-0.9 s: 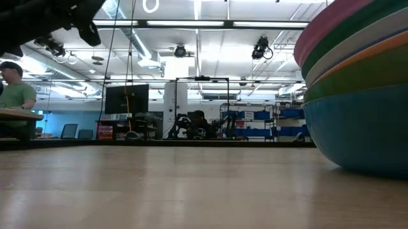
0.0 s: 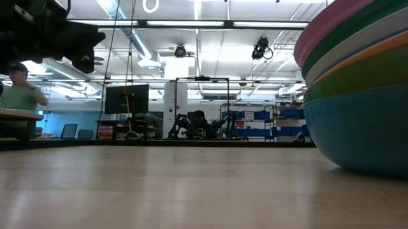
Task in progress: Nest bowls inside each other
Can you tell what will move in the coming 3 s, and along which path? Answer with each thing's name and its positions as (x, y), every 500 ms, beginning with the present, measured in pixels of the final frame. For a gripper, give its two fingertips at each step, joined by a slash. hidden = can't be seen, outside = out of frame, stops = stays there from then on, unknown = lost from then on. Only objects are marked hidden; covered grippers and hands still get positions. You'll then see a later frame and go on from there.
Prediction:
robot's left gripper: (103, 35)/(97, 28) (98, 53)/(90, 47) (99, 50)/(91, 44) stops
robot's right gripper: (337, 28)/(327, 36) (333, 49)/(324, 55) stops

